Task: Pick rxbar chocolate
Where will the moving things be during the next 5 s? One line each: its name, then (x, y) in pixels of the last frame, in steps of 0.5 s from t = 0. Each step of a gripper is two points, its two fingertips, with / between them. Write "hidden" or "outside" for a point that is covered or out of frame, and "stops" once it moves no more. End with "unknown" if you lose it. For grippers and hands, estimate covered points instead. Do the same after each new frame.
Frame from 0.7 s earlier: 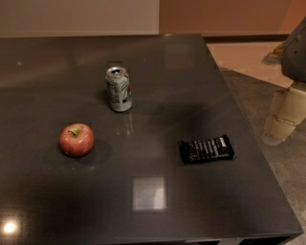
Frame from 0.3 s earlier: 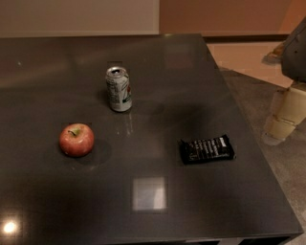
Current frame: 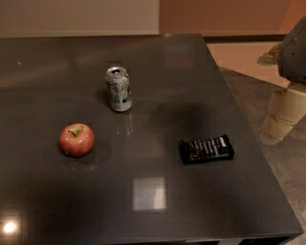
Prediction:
black chocolate RXBAR: (207, 150) (207, 150) (207, 150) (207, 150) (207, 150) (207, 150) (207, 150) (207, 150) (207, 150) (208, 150) (207, 143)
robot gripper: (260, 61)/(268, 140) (247, 72)/(260, 146) (234, 83)/(250, 154) (226, 94)/(244, 163) (220, 102)/(238, 171) (215, 110)/(233, 177) (210, 114)/(229, 181) (208, 130)/(217, 168) (206, 137)/(213, 161) (206, 139)/(212, 159) (205, 132)/(211, 151)

